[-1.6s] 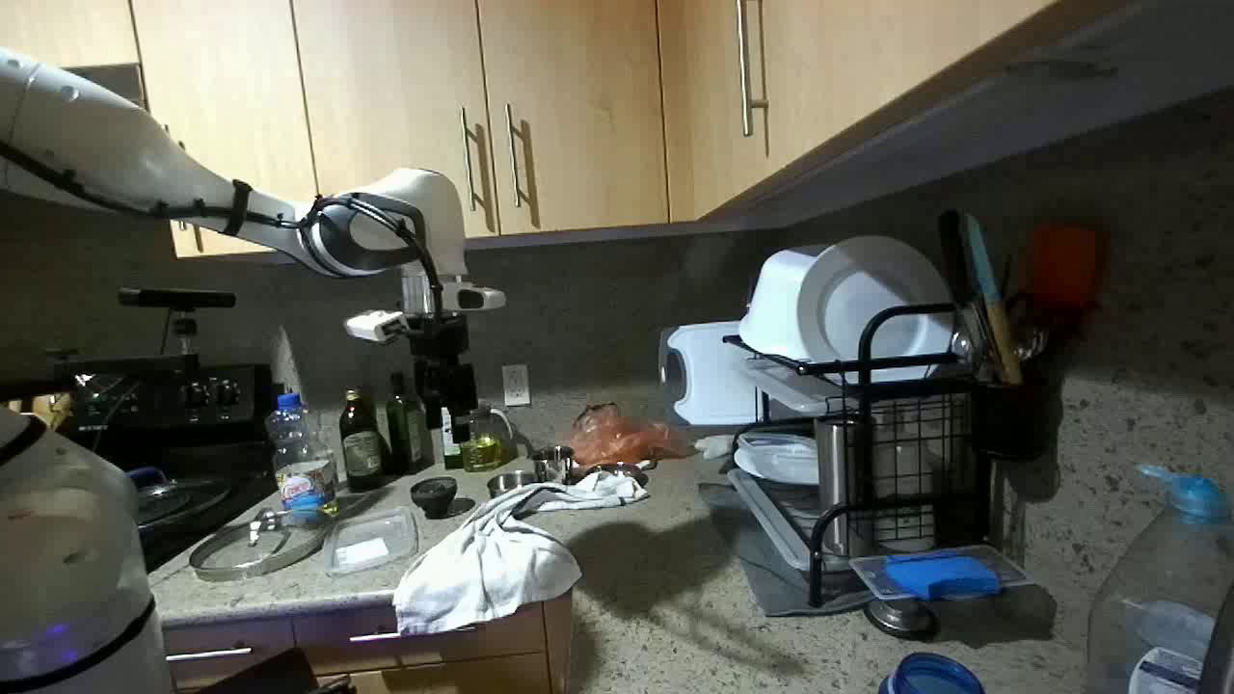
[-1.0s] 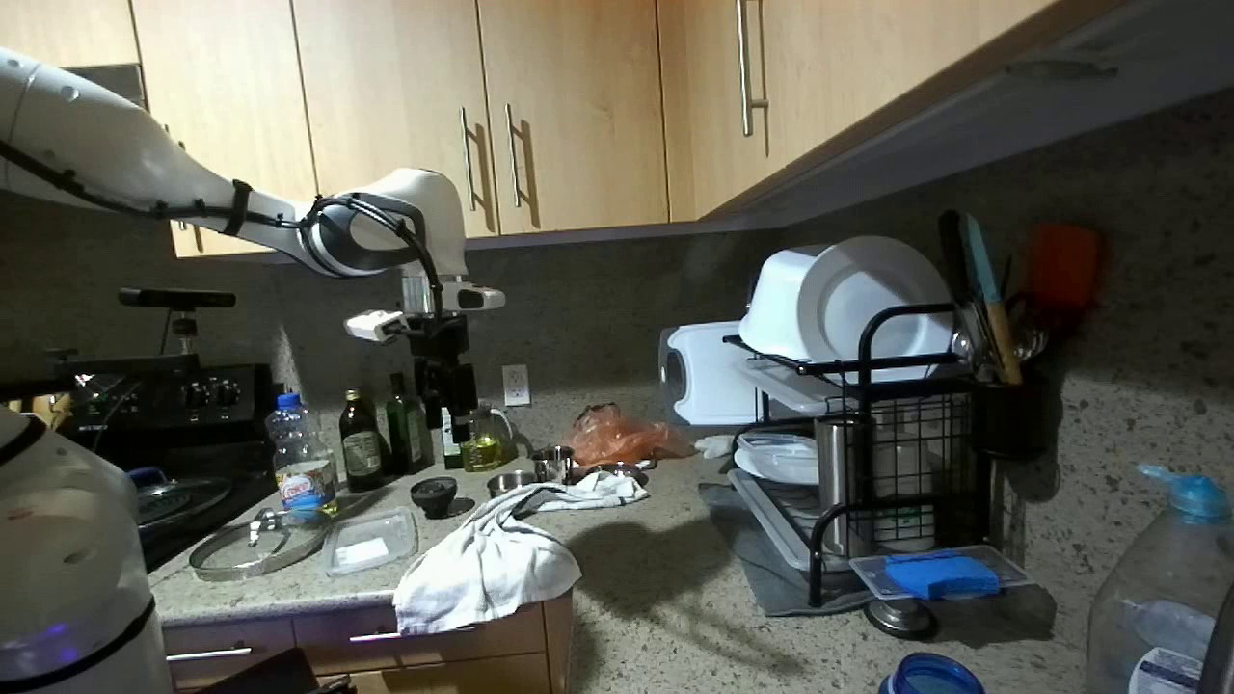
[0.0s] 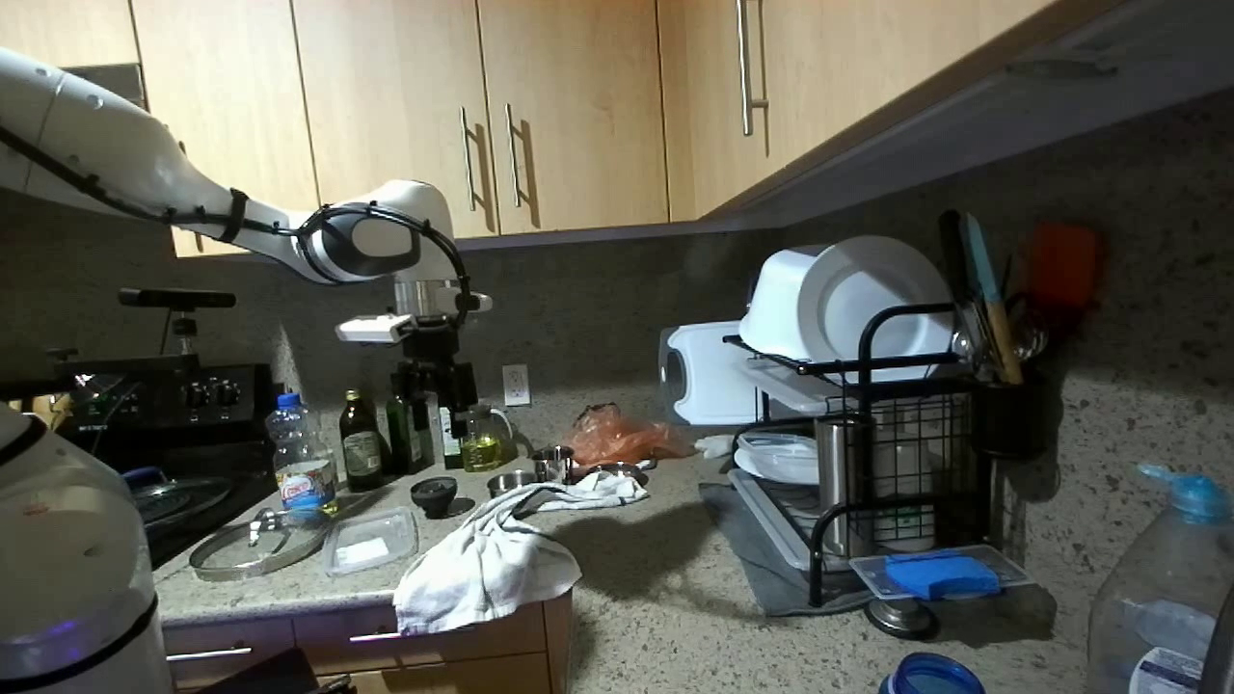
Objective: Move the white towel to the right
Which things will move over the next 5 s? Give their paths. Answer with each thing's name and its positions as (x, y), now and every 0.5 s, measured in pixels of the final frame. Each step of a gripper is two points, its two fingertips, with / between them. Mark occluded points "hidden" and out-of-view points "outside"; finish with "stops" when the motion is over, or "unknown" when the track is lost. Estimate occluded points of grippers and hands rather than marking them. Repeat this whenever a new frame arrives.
gripper: (461, 435)/(424, 428) (488, 429)/(456, 415) (517, 429)/(486, 410) (515, 441)/(483, 423) (516, 443)/(485, 425) (530, 457)/(499, 444) (541, 477)/(511, 463) (545, 475)/(517, 457) (542, 484)/(515, 465) (545, 496)/(518, 480) (542, 499)/(527, 490)

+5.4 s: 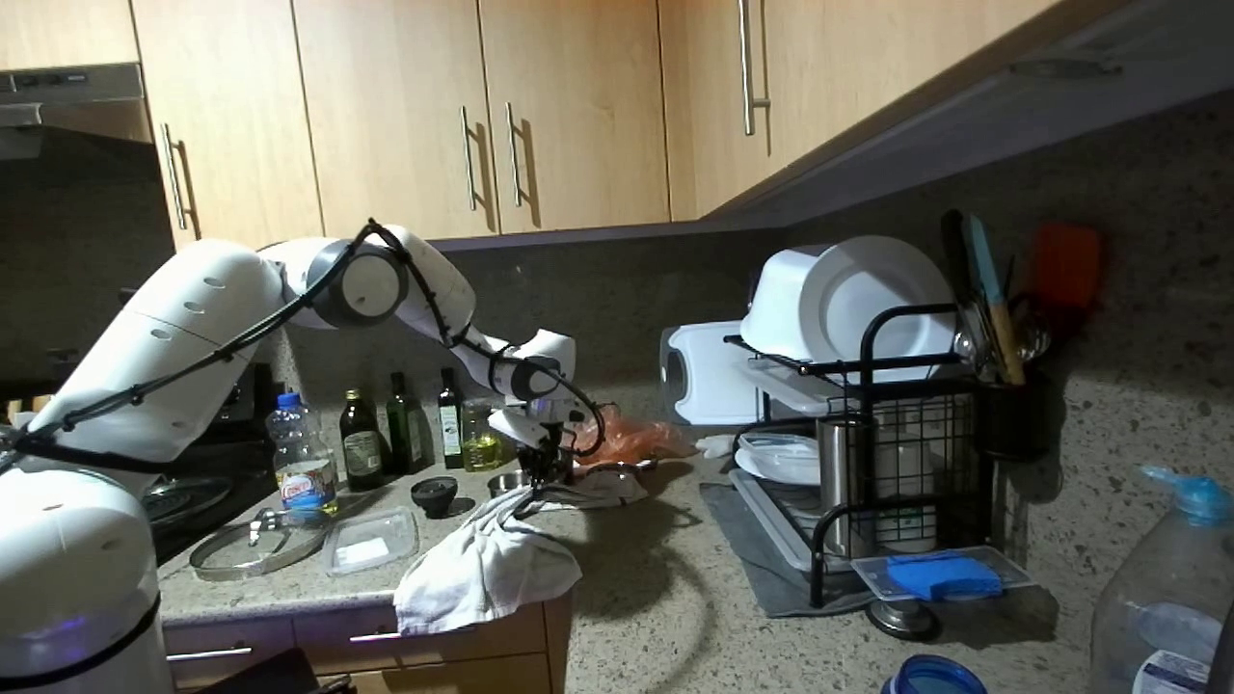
white towel: (501, 555) (503, 553) (503, 551) (503, 551) (503, 553) (500, 558) (499, 563) (499, 565) (499, 569) (501, 574) (507, 582)
gripper: (536, 495)/(535, 495) (540, 478)/(539, 478) (549, 467)/(549, 467) (559, 472)/(559, 472) (564, 472)/(564, 472) (567, 470)/(566, 470) (568, 480)/(568, 480) (564, 477)/(564, 476) (578, 479)/(578, 478) (601, 486)/(600, 486) (616, 502)/(616, 501)

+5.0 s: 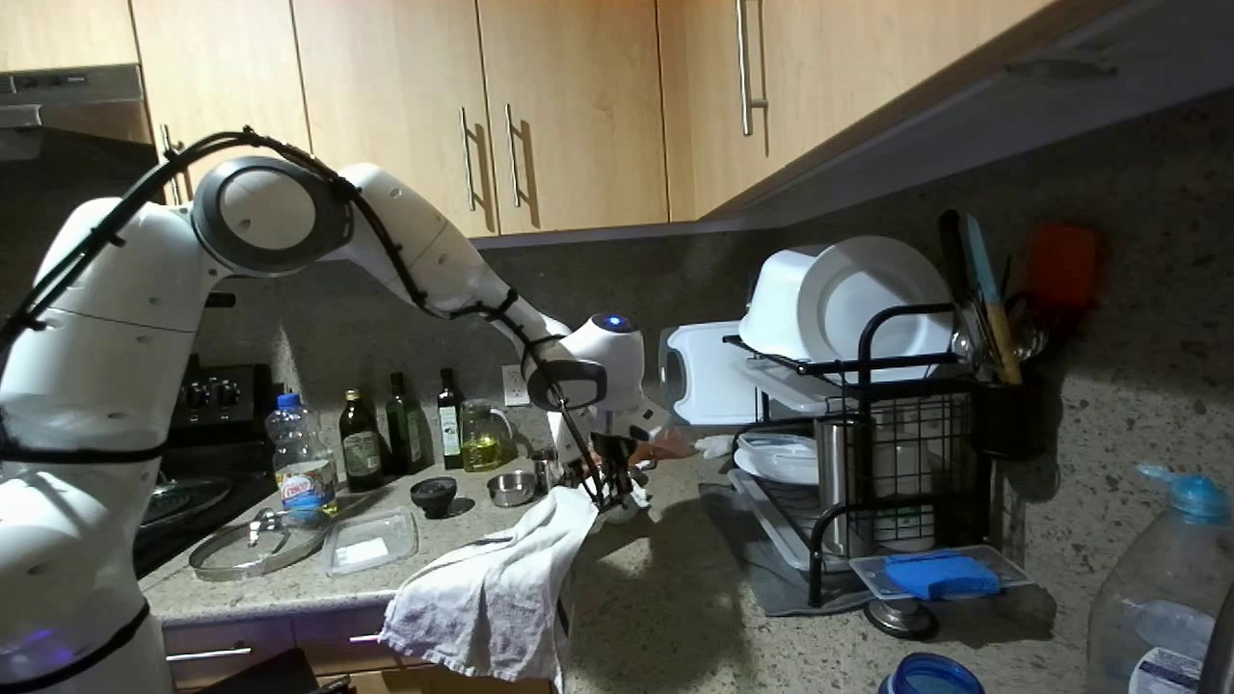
white towel: (507, 582) (514, 588) (521, 590) (528, 591) (553, 576) (579, 562) (597, 555) (608, 558) (616, 562) (623, 562) (630, 561)
gripper: (616, 502)/(616, 501) (633, 512)/(633, 511) (643, 521)/(643, 520) (647, 527)/(646, 526) (661, 493)/(661, 492) (688, 474)/(688, 473) (707, 483)/(707, 482) (730, 490)/(730, 489) (745, 501)/(745, 499) (747, 514)/(750, 503) (720, 519)/(727, 483)

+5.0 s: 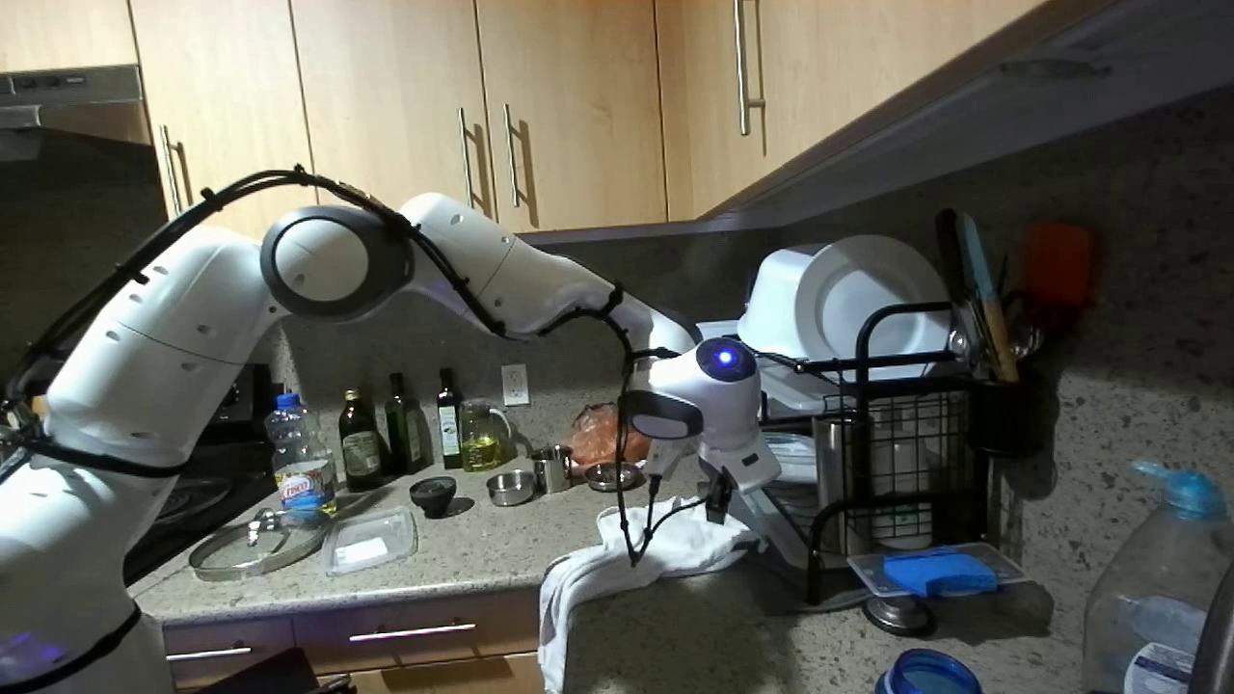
gripper: (720, 519)/(727, 483) (641, 516)/(642, 476) (586, 515)/(586, 477) (547, 548)/(553, 510) (545, 592)/(556, 552) (560, 612)/(575, 570) (581, 606)/(594, 564) (599, 598)/(608, 562) (604, 587)/(607, 575) (607, 580)/(607, 580) (609, 571)/(609, 571)

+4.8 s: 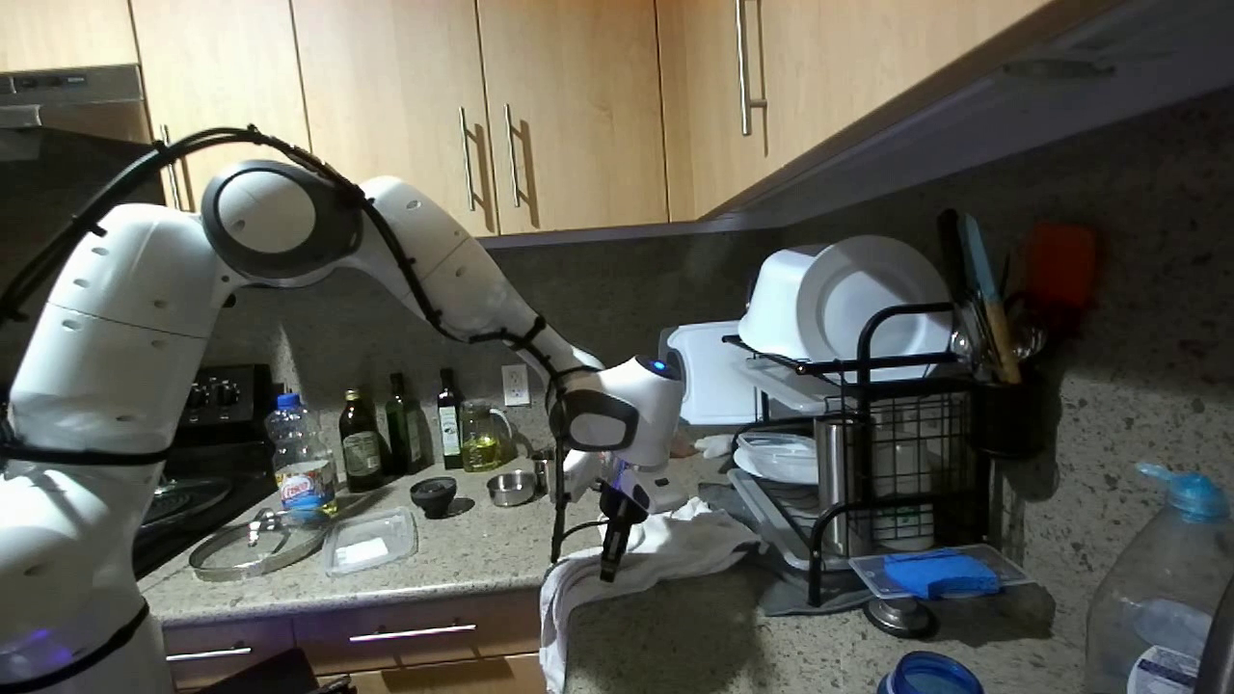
white towel: (630, 561) (634, 561) (637, 561) (639, 564) (643, 569) (643, 571) (643, 570) (647, 580) (663, 608) stops
gripper: (607, 578)/(607, 578) (609, 560)/(609, 559) (607, 554)/(607, 554) (611, 558)/(611, 558) (630, 566)/(631, 566) (642, 544)/(643, 544) (666, 520)/(667, 520) (662, 576)/(663, 576) (696, 627)/(697, 626) stops

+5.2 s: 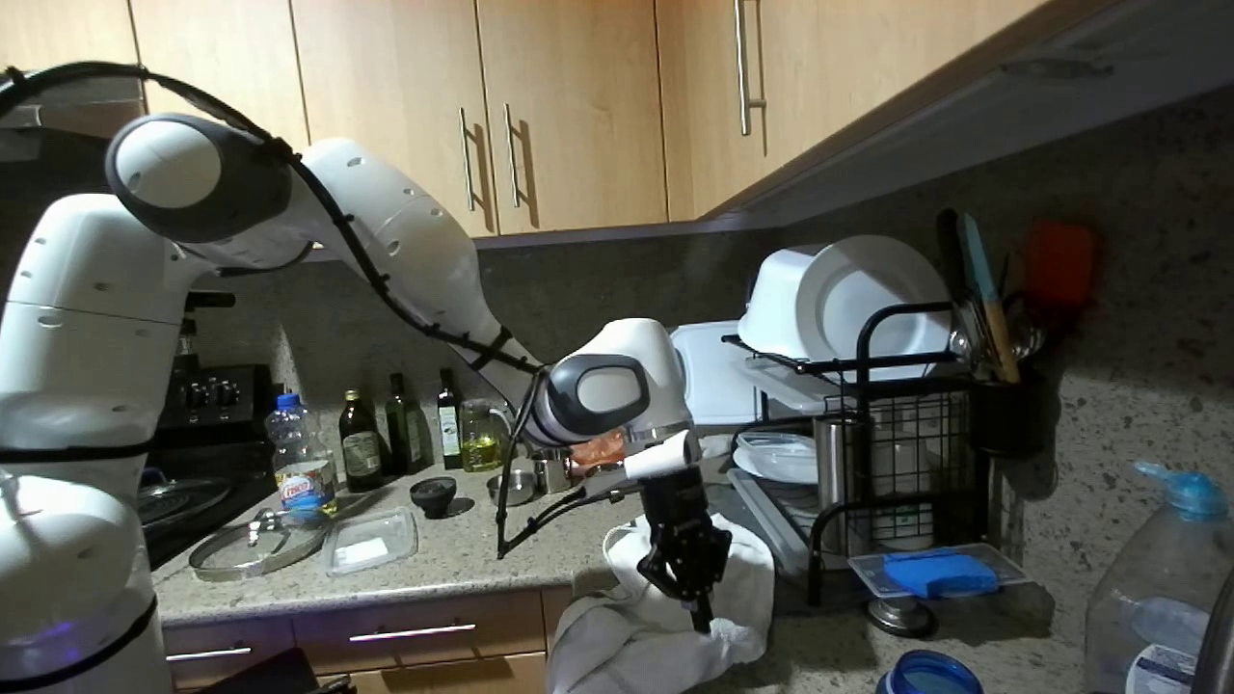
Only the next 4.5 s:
gripper: (706, 628)/(706, 628) (693, 629)/(709, 619) (680, 617)/(720, 590) (671, 583)/(709, 550) (647, 556)/(680, 522) (623, 549)/(653, 516) (617, 571)/(646, 539) (621, 608)/(650, 578) (627, 622)/(654, 595) (628, 615)/(652, 590)

